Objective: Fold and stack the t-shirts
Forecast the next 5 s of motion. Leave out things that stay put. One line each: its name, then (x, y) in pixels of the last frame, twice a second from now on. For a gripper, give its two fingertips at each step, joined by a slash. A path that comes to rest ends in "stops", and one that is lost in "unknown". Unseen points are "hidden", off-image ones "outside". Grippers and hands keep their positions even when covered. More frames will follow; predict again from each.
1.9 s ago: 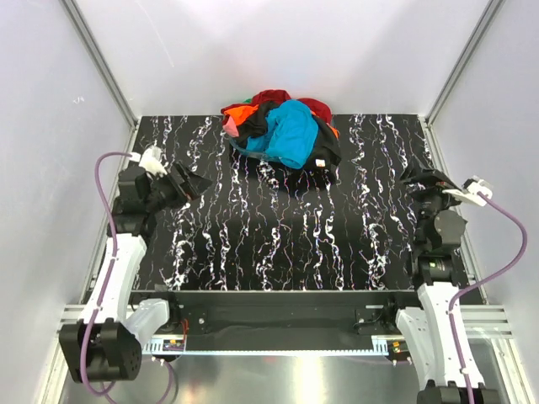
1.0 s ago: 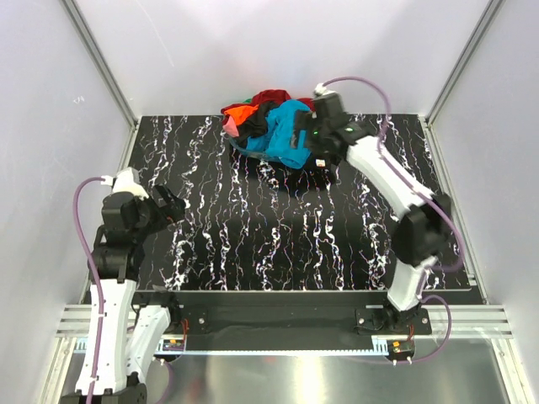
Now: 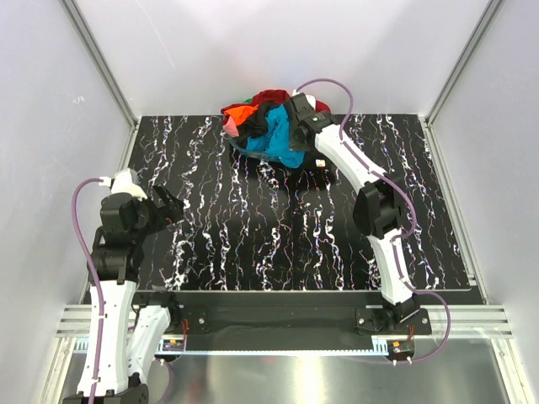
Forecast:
teal t-shirt: (283, 135) (303, 138) (304, 210) (292, 240) stops
basket heaped with clothes: (282, 131) (282, 131) (282, 131) (282, 131) (282, 131) (282, 131) (283, 130) (342, 131) (400, 132) (408, 132) (408, 132)
robot's left gripper: (155, 214)/(182, 203) (156, 214)/(183, 203) (156, 215)/(183, 204) (173, 217)/(200, 209) (198, 249)/(225, 242) (174, 220)/(205, 216) (173, 222)/(204, 219) (175, 223)/(206, 220) (176, 223)/(207, 221) (189, 255)/(215, 246) (213, 265)/(228, 257)
robot's right gripper: (297, 147)/(297, 147) (316, 40)/(316, 40) (392, 150)/(416, 170) (335, 214)/(358, 230) (323, 225)/(349, 237) (316, 138)/(339, 150) (324, 145)/(326, 146) (388, 142)/(390, 143) (425, 121)/(447, 137) (363, 169)/(389, 185) (350, 212)/(373, 227)

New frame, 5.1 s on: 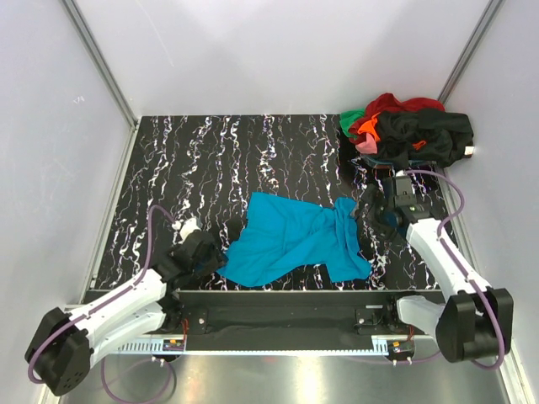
teal t-shirt: (292, 240) (285, 233) (267, 233) (265, 233) (260, 229) (256, 229) (245, 230) (258, 234) (269, 216) (269, 226) (269, 226)
robot's left gripper: (218, 263)/(227, 259) (194, 219)/(194, 219) (178, 230)/(178, 230) (179, 230)/(179, 230) (179, 230)/(179, 230) (170, 219)/(170, 219) (96, 179)/(96, 179) (58, 172)/(58, 172) (136, 133)/(137, 133) (147, 172)/(171, 158) (162, 223)/(182, 205)
robot's right gripper: (349, 215)/(372, 231) (328, 243)/(353, 256) (337, 260)/(359, 272) (333, 260)/(344, 265) (317, 255)/(317, 255) (332, 239)/(332, 239) (383, 176)/(383, 176) (451, 136)/(451, 136) (347, 91)/(347, 91) (322, 124)/(349, 129) (317, 171)/(343, 177)

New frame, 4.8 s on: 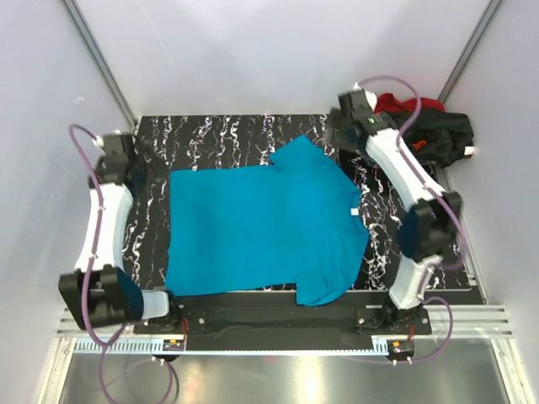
teal t-shirt: (269, 226) (269, 226) (269, 213) (271, 200) (271, 199) (271, 199) (271, 199) (271, 199) (271, 199) (271, 199) (269, 190)
robot's left gripper: (144, 191)/(168, 173) (171, 218)/(190, 200) (176, 194)/(192, 176) (171, 171)/(189, 153) (156, 227)/(174, 205) (167, 260)/(182, 240) (172, 256)/(182, 242) (177, 247)/(177, 247) (177, 246)/(177, 246) (177, 246)/(177, 246) (171, 227)/(171, 227)
robot's right gripper: (329, 143)/(357, 150) (309, 177)/(334, 181) (307, 152)/(330, 158) (308, 135)/(329, 144) (319, 160)/(346, 167) (335, 246)/(359, 259) (336, 249)/(359, 264) (337, 260)/(356, 275) (332, 271)/(349, 282) (333, 277)/(333, 277) (325, 225)/(325, 225)

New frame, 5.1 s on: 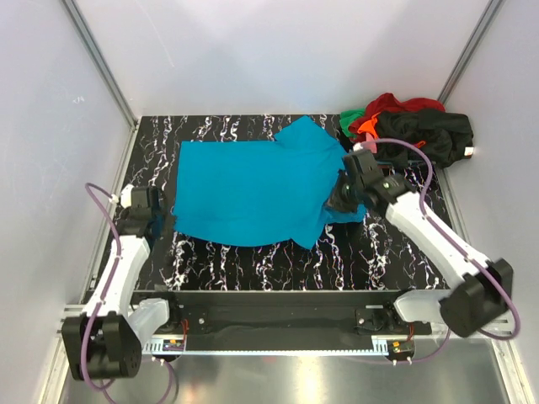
teal t-shirt: (269, 187) (270, 178) (270, 174) (270, 174) (270, 174) (270, 173) (269, 206) stops
robot's left gripper: (172, 223)/(172, 223) (172, 196)/(183, 184) (167, 222)/(186, 201) (172, 230)/(188, 211) (175, 217)/(185, 203) (179, 202)/(179, 202) (171, 241)/(171, 241) (161, 251)/(174, 227) (139, 216)/(163, 198) (141, 223)/(166, 205) (140, 222)/(166, 205)
robot's right gripper: (325, 206)/(325, 206) (322, 146)/(336, 153) (336, 189)/(359, 199) (348, 201)/(368, 213) (350, 202)/(361, 208) (357, 198)/(357, 198) (360, 239)/(360, 239) (355, 234)/(368, 248) (331, 167)/(349, 176) (305, 130)/(321, 135) (300, 140)/(320, 145)

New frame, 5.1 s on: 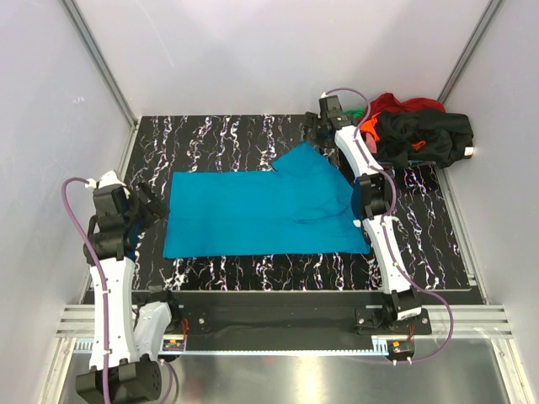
teal t-shirt: (268, 210) (268, 210) (268, 210) (268, 210) (266, 212) (266, 212) (266, 212) (266, 212) (266, 222) stops
robot's left gripper: (140, 222)/(166, 205) (139, 222)/(165, 204) (145, 221)/(171, 204) (167, 174)/(187, 162) (166, 173)/(180, 165) (181, 174)/(187, 171) (181, 178)/(181, 178) (168, 182)/(168, 182) (169, 193)/(169, 193) (151, 218)/(172, 200) (152, 239)/(170, 216)
robot's right gripper: (300, 140)/(319, 144) (304, 144)/(304, 144) (308, 149)/(308, 149) (307, 155)/(307, 155) (308, 172)/(308, 172) (308, 172)/(308, 172) (309, 167)/(309, 167) (323, 169)/(323, 169) (338, 194)/(338, 194) (342, 216)/(363, 226) (338, 230)/(357, 243)

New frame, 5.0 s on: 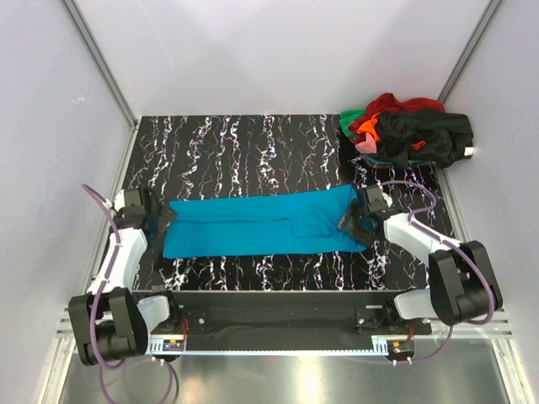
teal t-shirt: (267, 224) (254, 216) (242, 194) (239, 189) (239, 189) (239, 189) (239, 189) (239, 189) (242, 191) (259, 203) (277, 220)
robot's left gripper: (154, 240)/(172, 218) (159, 235)/(179, 214) (138, 225)/(163, 206) (130, 226)/(155, 206) (130, 227)/(155, 207) (130, 227)/(155, 207) (130, 227)/(155, 207) (129, 227)/(155, 207) (129, 227)/(155, 207) (129, 226)/(155, 207) (147, 222)/(173, 207)
robot's right gripper: (338, 229)/(355, 240) (329, 205)/(329, 205) (305, 154)/(306, 154) (283, 132)/(303, 140) (300, 127)/(325, 133) (235, 226)/(261, 226) (214, 245)/(239, 248) (209, 255)/(218, 256) (214, 257)/(214, 257) (275, 277)/(275, 277) (310, 290)/(328, 298)

